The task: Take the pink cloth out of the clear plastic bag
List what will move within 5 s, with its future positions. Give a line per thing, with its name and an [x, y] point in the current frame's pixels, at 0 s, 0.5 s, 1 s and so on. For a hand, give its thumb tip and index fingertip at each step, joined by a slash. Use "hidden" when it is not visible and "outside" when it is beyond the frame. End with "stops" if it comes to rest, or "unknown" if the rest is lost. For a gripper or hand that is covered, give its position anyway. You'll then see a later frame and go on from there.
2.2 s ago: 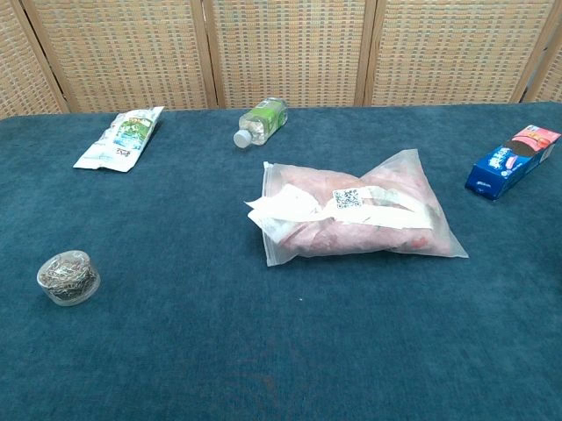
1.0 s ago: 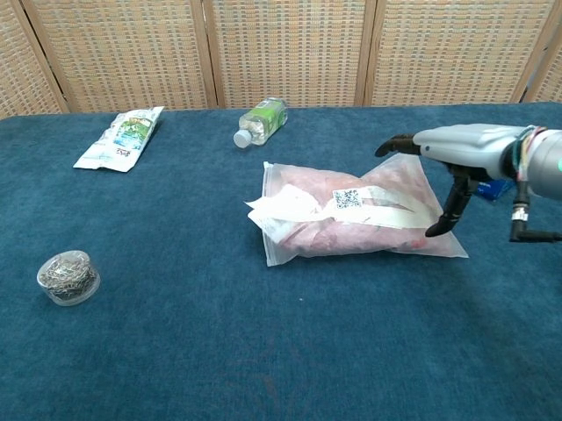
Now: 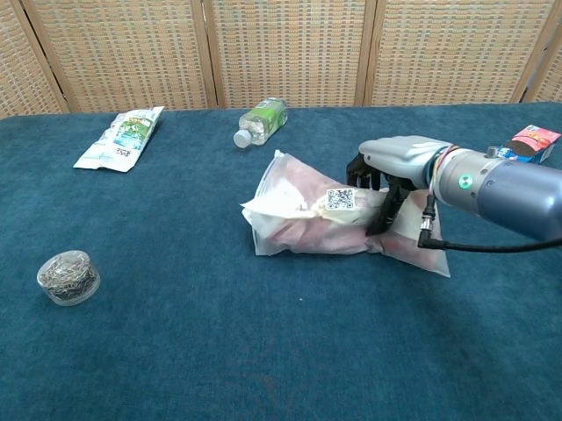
clear plastic bag: [344, 215] [324, 194] [276, 176] [258, 170] [252, 166] [247, 160] [247, 158] [252, 158] [254, 171] [252, 201] [271, 196]
pink cloth: [342, 216] [324, 194] [276, 175] [259, 170] [253, 166] [248, 161] [248, 159] [252, 160] [254, 172] [251, 202] [270, 198]
left robot hand: outside outside [86, 154]/[111, 40] [108, 158]/[142, 46] [130, 160]/[177, 54] [141, 158]/[198, 57] [157, 153]/[210, 62] [179, 148]/[221, 69] [184, 147]/[228, 73] [193, 152]/[240, 85] [224, 138]/[259, 83]
right robot hand: [368, 233]/[350, 187] [344, 207]/[335, 160] [301, 188]/[291, 133] [284, 181]/[273, 124] [278, 177]/[268, 121] [271, 173]/[263, 116] [266, 170]/[261, 113] [267, 169]/[262, 112] [291, 186]/[274, 120] [362, 225]/[311, 134] [458, 226]/[388, 152]

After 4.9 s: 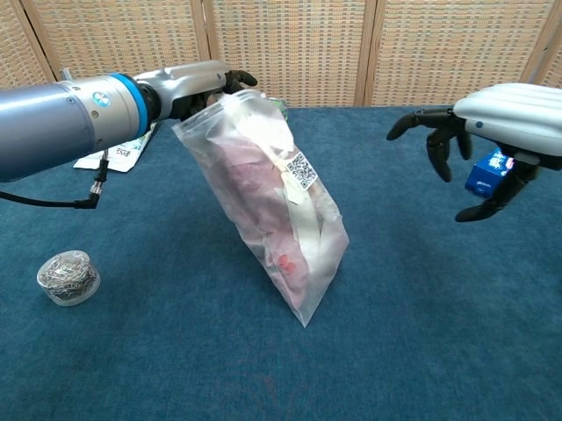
clear plastic bag: [268, 197] [290, 186] [294, 184] [289, 184] [287, 186] [286, 187] [285, 188] [280, 189] [283, 186] [293, 171] [315, 161]
pink cloth: [267, 199] [288, 189] [293, 188] [288, 187] [286, 189] [285, 189] [284, 189] [278, 189] [280, 185] [270, 149] [182, 92]
left robot hand: [220, 140]/[256, 82] [251, 124]/[273, 84] [259, 122]/[280, 90] [254, 121]/[276, 89] [252, 124]/[275, 91] [251, 125]/[273, 94] [249, 125]/[273, 94] [242, 129]/[268, 96] [240, 126]/[264, 92] [213, 93]/[230, 61] [180, 54]/[187, 24]
right robot hand: [457, 218]/[388, 138] [465, 274]/[384, 243] [401, 291]/[331, 273] [342, 293]/[284, 276] [320, 293]/[268, 286] [307, 297]/[260, 295] [304, 296]/[264, 291] [297, 296]/[262, 294] [301, 292]/[282, 286] [336, 274]/[315, 270] [407, 237]/[380, 232]

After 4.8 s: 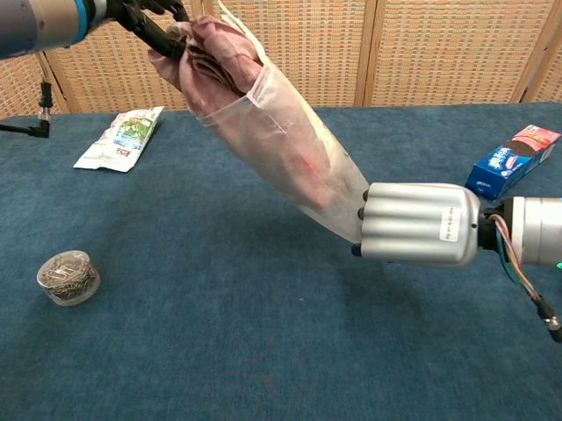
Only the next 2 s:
clear plastic bag: [299, 158] [338, 167] [371, 145] [334, 181] [323, 191]
pink cloth: [251, 107] [77, 68] [24, 143] [34, 189] [40, 196]
right robot hand: [379, 253]/[355, 249] [448, 213]/[417, 207] [503, 198]/[443, 177] [544, 134]/[475, 118] outside

